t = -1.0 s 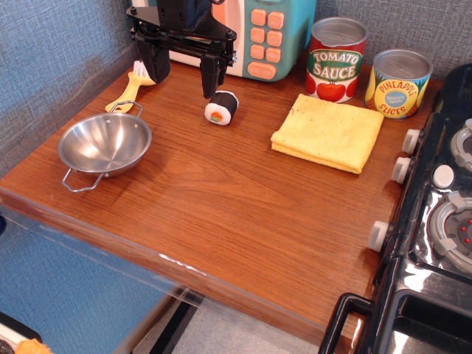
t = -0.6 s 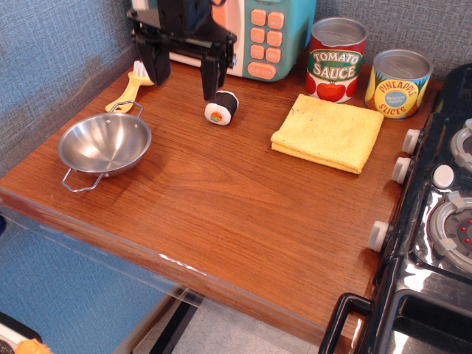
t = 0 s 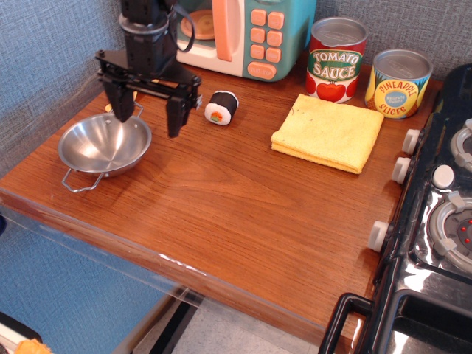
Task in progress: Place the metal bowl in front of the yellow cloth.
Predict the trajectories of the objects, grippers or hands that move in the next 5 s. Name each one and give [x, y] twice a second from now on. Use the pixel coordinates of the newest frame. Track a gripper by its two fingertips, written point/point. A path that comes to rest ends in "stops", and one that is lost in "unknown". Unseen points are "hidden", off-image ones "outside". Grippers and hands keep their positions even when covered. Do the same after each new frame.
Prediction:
metal bowl: [105, 145] [105, 145] [104, 145] [105, 143] [131, 116] [216, 143] [246, 168] [259, 190] [271, 200] stops
black robot gripper: [124, 121]/[173, 136] [121, 145]/[165, 162] [124, 157]/[152, 169] [129, 152]/[143, 161] [159, 121]/[171, 131] [246, 158]/[258, 169] [275, 187]/[287, 198] [284, 206]/[296, 217] [280, 209]/[308, 224] [248, 151]/[298, 168] [197, 132]/[246, 147]

